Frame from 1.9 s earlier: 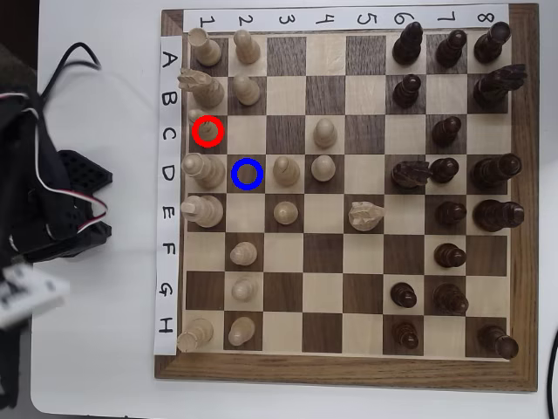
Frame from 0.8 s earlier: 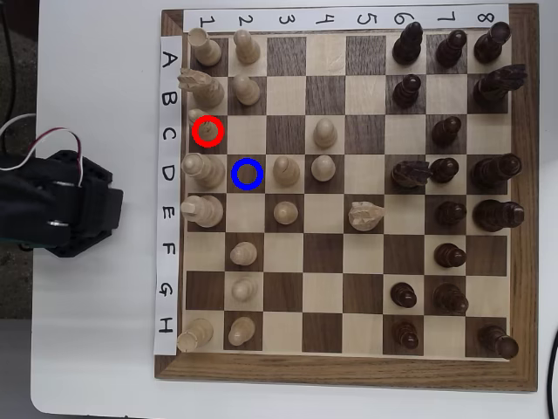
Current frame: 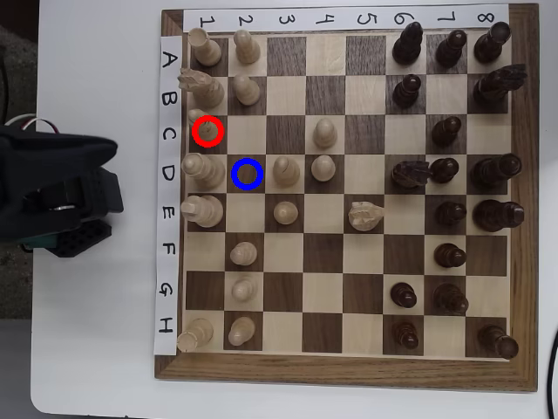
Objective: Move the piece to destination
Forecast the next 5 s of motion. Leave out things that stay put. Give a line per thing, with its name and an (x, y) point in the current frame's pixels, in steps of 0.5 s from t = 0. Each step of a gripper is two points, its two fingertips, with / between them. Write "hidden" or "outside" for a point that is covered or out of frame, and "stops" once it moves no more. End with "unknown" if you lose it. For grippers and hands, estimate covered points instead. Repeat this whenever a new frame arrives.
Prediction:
gripper: (130, 143)/(131, 145) (156, 127)/(157, 129) (169, 120)/(175, 125) (174, 125)/(182, 132) (171, 124)/(182, 133) (170, 137)/(187, 154) (160, 124)/(185, 143) (166, 121)/(192, 140) (172, 106)/(199, 124) (186, 107)/(212, 125) (186, 111)/(209, 128)

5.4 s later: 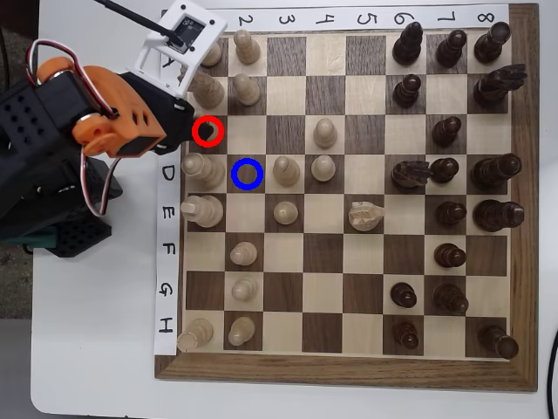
white wooden bishop: (204, 127) (204, 127) (204, 126) (204, 125) (204, 124) (204, 124) (203, 122) (201, 120) (195, 111) (190, 101) (213, 128)
gripper: (187, 110)/(209, 126) (190, 105)/(212, 121) (193, 104)/(213, 119) (194, 103)/(210, 115) (196, 101)/(208, 111) (196, 102)/(207, 111) (196, 103)/(207, 114) (192, 101)/(204, 111) (184, 94)/(196, 106) (182, 84)/(194, 98) (207, 111)/(216, 127)

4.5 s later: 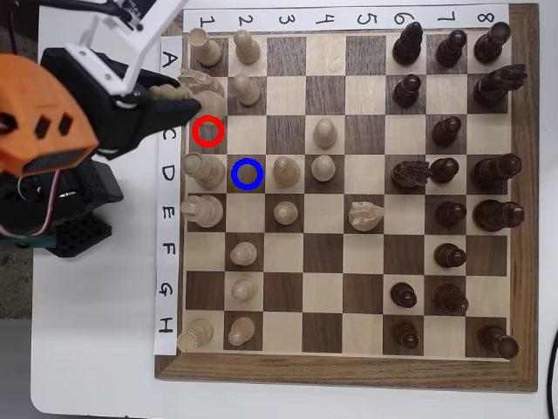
white wooden bishop: (190, 101) (213, 128) (232, 143) (229, 148) (236, 153) (240, 168) (242, 169) stops
gripper: (182, 84)/(194, 98) (207, 111)/(216, 127) (229, 130)/(237, 146) (229, 130)/(236, 146) (238, 132)/(244, 148) (240, 148)/(246, 163) (242, 156)/(247, 170) (246, 156)/(252, 171) (248, 156)/(254, 170) stops

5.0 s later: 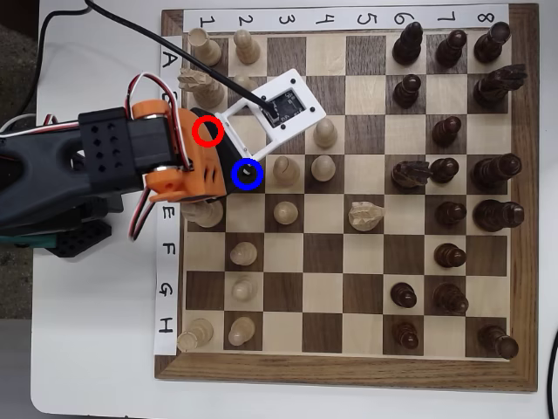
gripper: (249, 157)/(256, 170) (249, 161)/(262, 186) (238, 161)/(256, 194) (241, 143)/(263, 180) (183, 177)/(183, 179) (52, 417)/(52, 417) (39, 410)/(39, 410) (51, 387)/(51, 387) (66, 365)/(66, 365) (70, 359)/(70, 360) (67, 360)/(67, 360)

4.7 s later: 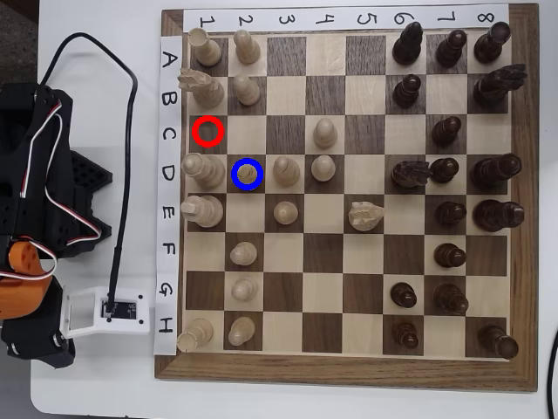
gripper: (69, 360)/(69, 360) (67, 360)/(67, 360) (80, 361)/(80, 361) (100, 342)/(101, 342) (100, 342)/(101, 342) (94, 343)/(94, 343) (76, 343)/(76, 343) (58, 351)/(58, 351) (46, 360)/(46, 360) (51, 358)/(51, 358) (51, 358)/(51, 358)

